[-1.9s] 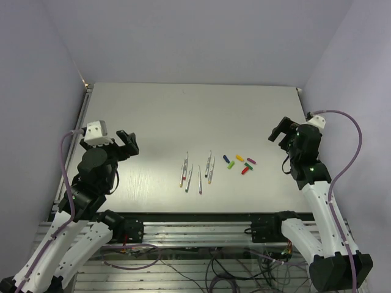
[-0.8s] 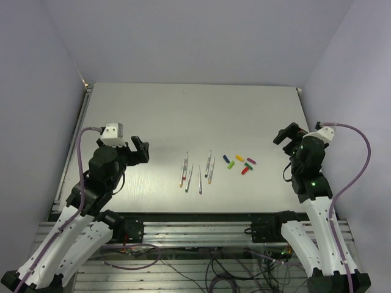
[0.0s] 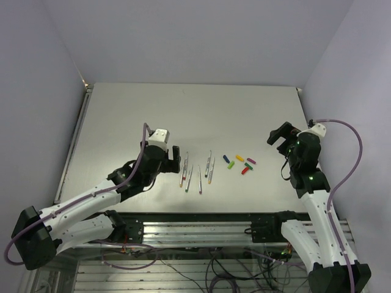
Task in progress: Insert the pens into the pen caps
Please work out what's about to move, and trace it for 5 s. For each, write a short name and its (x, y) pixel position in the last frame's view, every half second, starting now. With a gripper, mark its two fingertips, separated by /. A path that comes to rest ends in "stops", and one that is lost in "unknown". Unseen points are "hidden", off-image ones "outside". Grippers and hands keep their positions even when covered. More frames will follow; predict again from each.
robot's left gripper: (160, 154)/(180, 158) (157, 162)/(176, 164) (163, 172)/(177, 174) (168, 174)/(181, 176) (171, 172)/(184, 175) (172, 172)/(184, 174) (171, 172)/(182, 174) (173, 173)/(180, 175) (171, 174)/(178, 175) (175, 171)/(180, 172) (175, 170)/(179, 171)
robot's right gripper: (273, 132)/(292, 142) (268, 140)/(278, 143) (263, 142)/(273, 145) (252, 144)/(262, 145) (249, 145)/(258, 146) (248, 144)/(258, 145) (248, 144)/(257, 145) (247, 143)/(256, 143) (247, 145)/(256, 145) stops

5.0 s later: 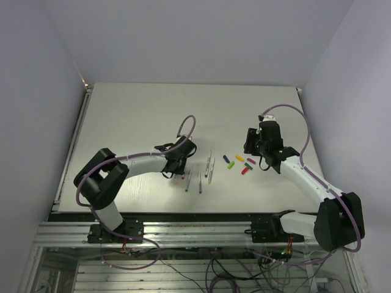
white pen with yellow end: (178, 172) (177, 173) (177, 173) (177, 173) (178, 175) (178, 176) (178, 177) (175, 178) (173, 171) (183, 159) (198, 155)
yellow pen cap: (239, 158) (239, 158) (239, 158) (239, 158) (239, 158) (239, 158) (238, 160) (237, 153) (232, 138) (222, 129) (219, 126)
robot's left gripper: (175, 170)/(179, 171) (177, 172)/(177, 172) (177, 173)/(177, 173) (178, 174)/(178, 174) (179, 176)/(179, 176) (179, 177)/(179, 177) (180, 177)/(180, 177) (175, 180)/(175, 180) (171, 167)/(171, 167) (183, 158)/(183, 158) (209, 159)/(209, 159)
robot's right gripper: (245, 146)/(254, 147) (241, 146)/(250, 147) (236, 154)/(245, 154) (235, 155)/(243, 155) (235, 156)/(243, 155) (234, 157)/(242, 157) (237, 157)/(238, 157) (236, 153)/(237, 153) (233, 134)/(234, 134) (221, 126)/(222, 126) (219, 118)/(220, 118)

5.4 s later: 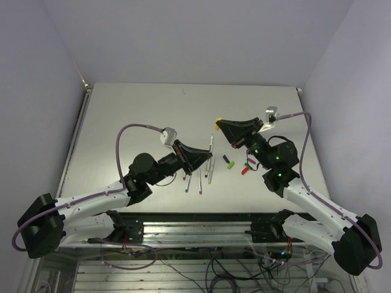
white pen with yellow end: (210, 154) (210, 153) (210, 153) (210, 153) (209, 153) (208, 154) (207, 155) (205, 156) (200, 151) (190, 157) (177, 147)
yellow pen cap: (218, 124) (217, 125) (215, 126) (214, 128) (211, 132) (209, 135) (207, 138) (204, 139) (199, 135) (191, 140) hidden
robot's left gripper: (211, 154)/(211, 154) (211, 153)/(211, 153) (211, 153)/(211, 153) (211, 153)/(211, 153) (211, 153)/(211, 153) (209, 153)/(209, 153) (208, 152)/(208, 152) (206, 152)/(206, 152) (201, 151)/(201, 151) (193, 159)/(193, 159) (172, 141)/(172, 141)
robot's right gripper: (219, 121)/(219, 120) (217, 121)/(217, 121) (215, 124)/(216, 123) (215, 124)/(215, 124) (214, 127)/(214, 127) (209, 133)/(210, 133) (206, 135)/(206, 135) (204, 138)/(204, 137) (198, 135)/(200, 134) (211, 119)/(221, 116) (225, 141)/(237, 142)

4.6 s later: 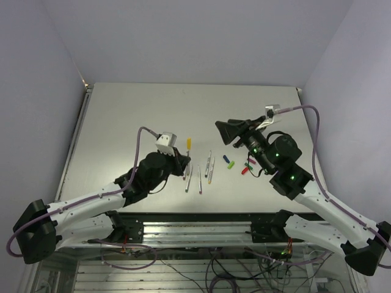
white pen with yellow end: (187, 160) (172, 141) (172, 137) (172, 135) (174, 134) (177, 133) (177, 133) hidden (177, 133) stops
yellow pen cap: (189, 143) hidden hidden hidden hidden hidden hidden hidden (176, 122) stops
robot's left gripper: (188, 157)/(188, 157) (172, 138)/(172, 138) (172, 133)/(172, 133) (171, 132)/(171, 132) (176, 132)/(176, 132) (177, 132)/(180, 132) (173, 131)/(184, 129) (165, 139)/(177, 138) (176, 158)/(188, 160) (178, 164)/(190, 167) (181, 165)/(189, 166)
robot's right gripper: (217, 122)/(228, 119) (226, 145)/(239, 146) (227, 148)/(239, 149) (225, 151)/(237, 152) (223, 151)/(235, 153) (222, 151)/(234, 152) (220, 150)/(236, 152) (233, 140)/(248, 145) (250, 147)/(251, 147) (254, 155)/(255, 156) (253, 158)/(254, 159)

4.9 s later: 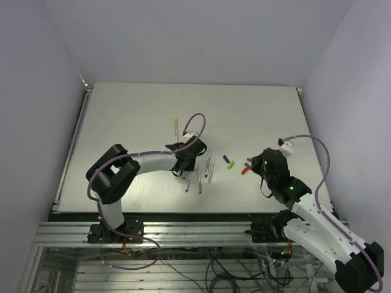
white pen with red end: (186, 165) (186, 165) (184, 164) (179, 161) (172, 169) (170, 173) (171, 173) (172, 173) (174, 173) (193, 167) (206, 160)
red pen cap: (245, 171) (245, 171) (245, 171) (245, 171) (245, 171) (245, 171) (244, 171) (243, 171) (241, 169) (233, 149) (226, 134)
robot's left gripper: (180, 165)/(189, 166) (181, 167)/(188, 169) (184, 168)/(184, 168) (178, 169)/(178, 169) (170, 173)/(170, 173) (170, 177)/(170, 177) (170, 177)/(170, 177) (170, 177)/(170, 177) (173, 177)/(173, 177) (197, 171)/(197, 171) (207, 165)/(207, 165)
robot's right gripper: (253, 158)/(254, 158) (254, 157)/(255, 158) (254, 160)/(255, 161) (255, 173)/(257, 175) (248, 174)/(254, 177) (243, 165)/(249, 168) (244, 166)/(249, 169) (247, 167)/(248, 168) (243, 166)/(244, 166) (233, 144)/(234, 144) (227, 129)/(228, 129)

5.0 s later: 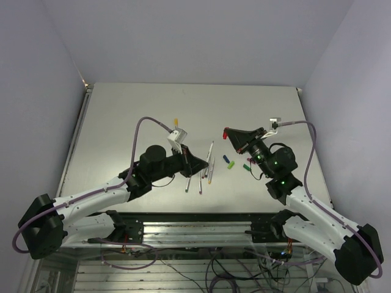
red pen cap: (225, 133) (221, 133) (219, 133) (219, 133) (220, 131) (219, 132) (218, 133) (217, 133) (212, 138) (207, 141) (200, 144)
robot's right gripper: (227, 129)/(227, 129) (222, 128)/(222, 128) (221, 129)/(221, 129) (221, 129)/(221, 129) (223, 126)/(223, 126) (220, 128)/(221, 128) (220, 129)/(220, 129) (219, 129)/(219, 129) (212, 133)/(213, 133) (207, 136)/(208, 136) (200, 140)/(200, 140)

